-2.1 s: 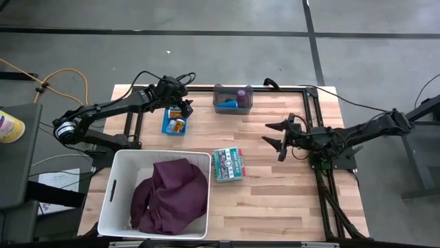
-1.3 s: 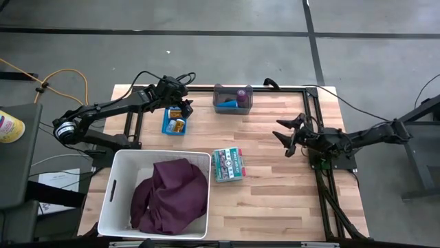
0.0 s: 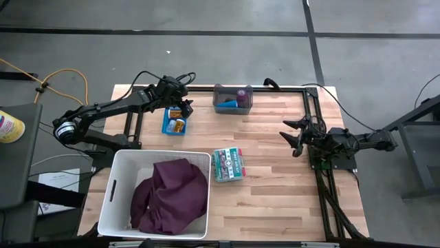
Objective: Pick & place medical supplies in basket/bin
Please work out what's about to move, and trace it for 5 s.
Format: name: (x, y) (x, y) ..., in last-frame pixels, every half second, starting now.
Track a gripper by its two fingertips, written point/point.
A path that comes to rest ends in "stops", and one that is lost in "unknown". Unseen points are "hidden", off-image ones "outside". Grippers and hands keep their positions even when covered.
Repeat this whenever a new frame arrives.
robot's left gripper: (186, 93)/(191, 99) (186, 93)/(191, 99) (186, 93)/(191, 99) (186, 93)/(191, 99) (186, 93)/(191, 99) (186, 93)/(191, 99) (186, 93)/(191, 99) (186, 93)/(191, 99) (186, 93)/(191, 99) (180, 90)/(185, 97) (164, 91)/(170, 98)
robot's right gripper: (279, 132)/(282, 122) (279, 136)/(281, 126) (278, 146)/(278, 136) (277, 150)/(276, 139) (277, 154)/(275, 143) stops

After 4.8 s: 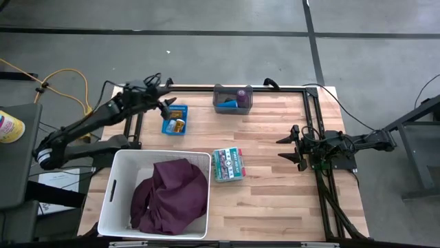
robot's left gripper: (170, 90)/(175, 96) (158, 94)/(164, 100) (153, 94)/(159, 100) (149, 96)/(155, 101) (152, 99)/(158, 104) (155, 103)/(161, 107) stops

